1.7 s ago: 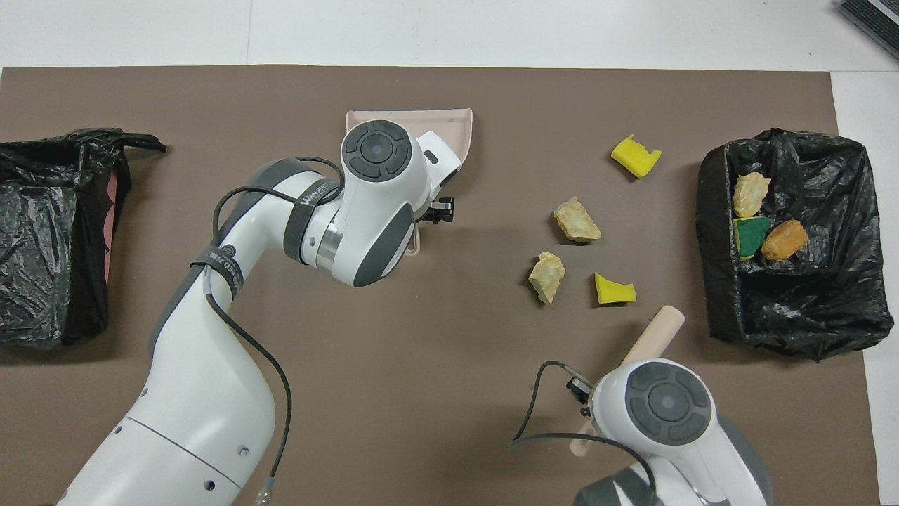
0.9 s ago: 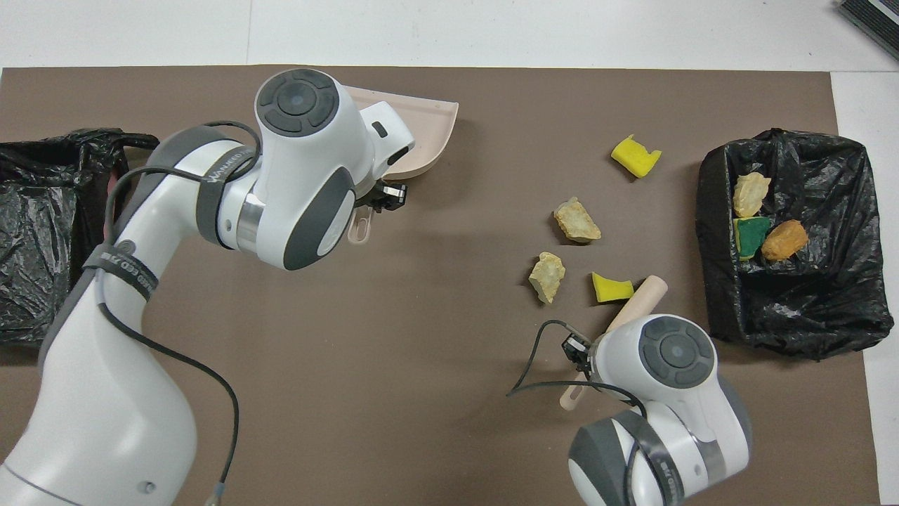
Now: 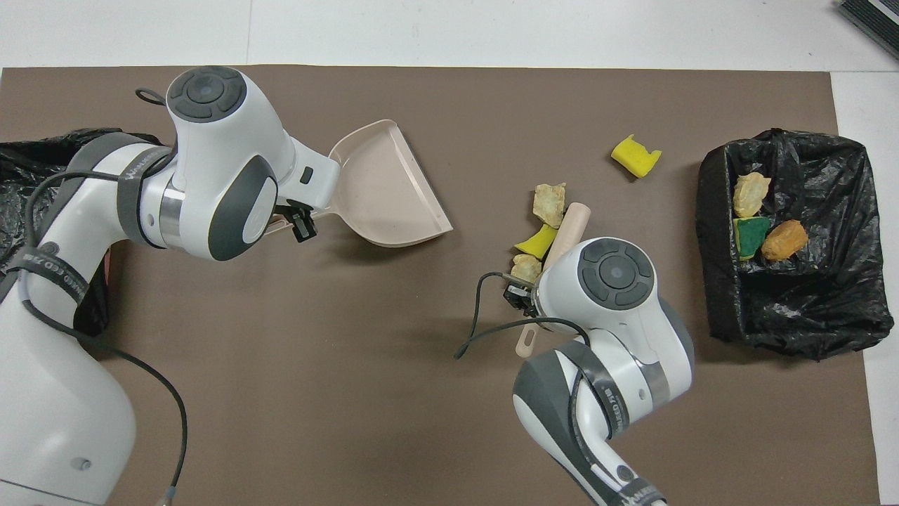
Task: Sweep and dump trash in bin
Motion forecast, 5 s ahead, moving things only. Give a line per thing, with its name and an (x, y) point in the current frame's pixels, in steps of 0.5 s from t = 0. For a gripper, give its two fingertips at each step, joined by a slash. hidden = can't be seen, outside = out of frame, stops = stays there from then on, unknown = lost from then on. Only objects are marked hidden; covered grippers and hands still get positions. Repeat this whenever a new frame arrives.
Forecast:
beige dustpan: (379, 190) (396, 243) (404, 258) (405, 259) (405, 259) (405, 257) (402, 250) (397, 247) (398, 256) (404, 258) (407, 260)
beige hand brush: (552, 280) (563, 298) (554, 346) (541, 324) (525, 301) (471, 301) (465, 275) (539, 227) (644, 199) (684, 195) (651, 201)
yellow sponge wedge: (537, 242) (542, 243) (542, 243) (531, 232) (517, 220) (479, 213) (457, 205) stops
yellow sponge chunk: (635, 156) (635, 156) (635, 156) (635, 156) (635, 156) (635, 156) (635, 156) (635, 156) (635, 156) (634, 156) (600, 165)
pale yellowish stone: (525, 271) (532, 274) (532, 277) (519, 266) (502, 254) (442, 246) (410, 237) (405, 239) (405, 251) (411, 254) (413, 254)
robot's left gripper: (309, 224)/(301, 209) (321, 261)/(319, 244) (335, 279)/(332, 262) (334, 280)/(332, 262) (334, 279)/(331, 262) (334, 280)/(331, 263) (336, 270)/(333, 252) (328, 271)/(324, 254) (325, 282)/(321, 265) (336, 289)/(331, 272) (336, 290)/(332, 273)
robot's right gripper: (542, 317)/(529, 310) (552, 334)/(539, 326) (533, 384)/(521, 373) (521, 359)/(509, 350) (520, 337)/(506, 331) (480, 334)/(465, 331) (442, 322)/(427, 320) (541, 266)/(526, 265) (668, 237)/(652, 239) (711, 219)/(695, 223) (678, 224)/(664, 229)

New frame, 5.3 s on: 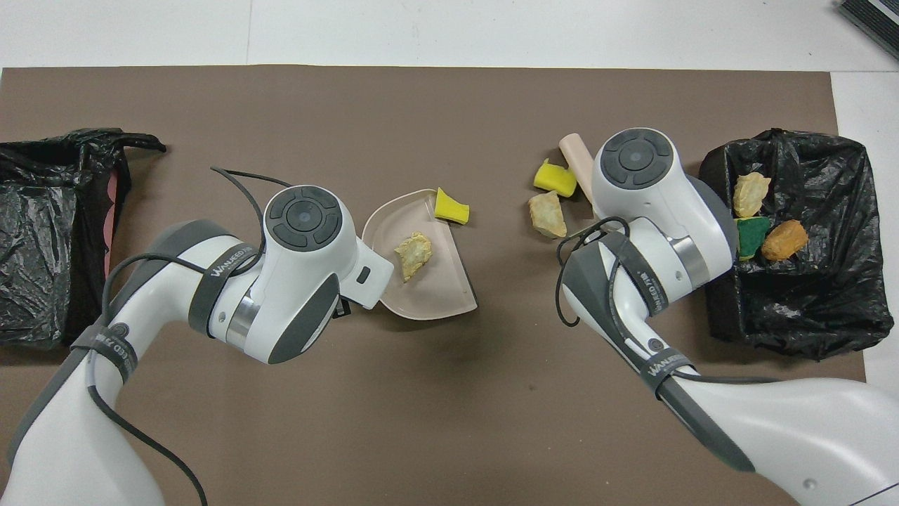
beige dustpan: (407, 260) (409, 262) (411, 264) (415, 261) (416, 255) (384, 230) (318, 192) (194, 184) (63, 232) (9, 247) (4, 242)
beige hand brush: (604, 208) (525, 238) (461, 267) (465, 248) (477, 242) (487, 282) (456, 338) (425, 385) (413, 398) (421, 399) (424, 397)
yellow sponge wedge: (451, 207) (438, 214) (402, 229) (406, 224) (409, 217) (375, 196) (308, 159) (190, 145) (68, 185) (1, 198) hidden
yellow sponge chunk: (555, 177) (472, 218) (421, 257) (428, 247) (434, 238) (400, 216) (333, 178) (214, 169) (87, 213) (11, 223) (8, 216)
pale yellowish stone: (413, 254) (411, 259) (395, 267) (401, 265) (402, 259) (368, 240) (302, 205) (179, 198) (60, 236) hidden hidden
tan stone: (546, 214) (507, 243) hidden (441, 278) (449, 271) (416, 252) (351, 217) (224, 215) (81, 266) (4, 274) (6, 268)
robot's left gripper: (336, 290)/(332, 273) (337, 293)/(332, 276) (345, 295)/(339, 278) (347, 294)/(342, 277) (347, 286)/(343, 269) (317, 265)/(313, 248) (248, 229)/(243, 211) (109, 222)/(108, 202) outside outside outside
robot's right gripper: (626, 233)/(612, 239) (543, 267)/(531, 274) (482, 302)/(468, 309) (492, 283)/(478, 289) (503, 280)/(488, 285) (507, 329)/(490, 332) (470, 387)/(453, 389) (435, 432)/(418, 433) (423, 434)/(408, 434) (428, 434)/(413, 434) (432, 432)/(410, 432)

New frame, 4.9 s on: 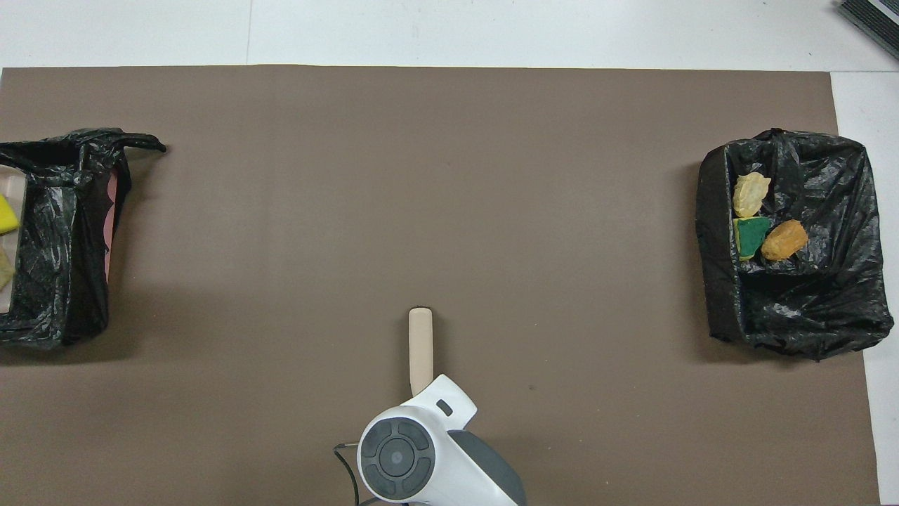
beige dustpan: (4, 242) hidden hidden (11, 197) (71, 172) (165, 158) (292, 146) (402, 172) (414, 170) stops
yellow sponge chunk: (3, 215) (22, 221) (22, 221) hidden hidden (22, 221) (22, 221) (22, 221) (22, 221) hidden (22, 221)
robot's left gripper: outside outside outside outside outside (105, 222)/(90, 209) (274, 214)/(256, 208) (404, 239)/(387, 237) (400, 202)/(356, 203) (304, 164)/(243, 168) (160, 189)/(88, 186)
robot's right gripper: (431, 432)/(411, 432) (439, 424)/(403, 423) (518, 390)/(454, 378) (651, 326)/(581, 308) (733, 285)/(661, 262) (818, 260)/(740, 239) (830, 242)/(751, 223) (847, 239)/(765, 222) stops

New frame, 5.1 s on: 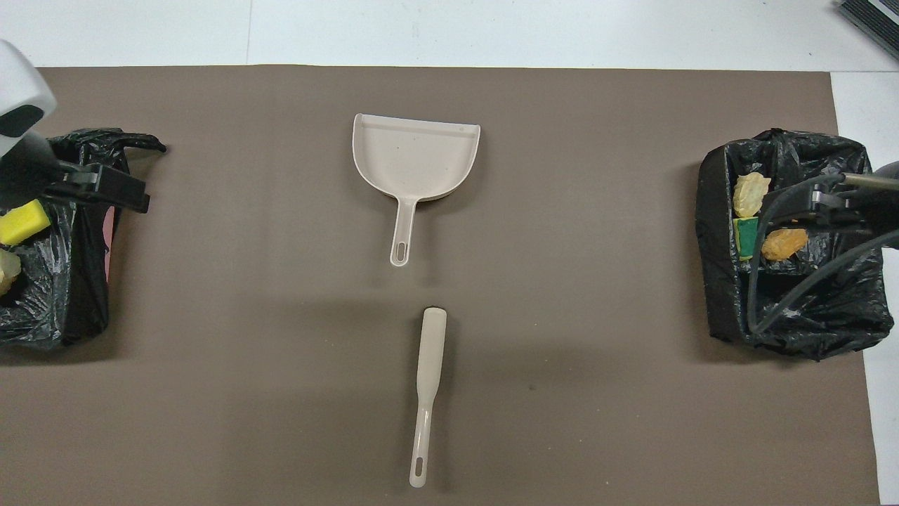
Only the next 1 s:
robot's left gripper: (141, 201)/(66, 196) (114, 239)/(37, 232) (116, 241)/(39, 234)

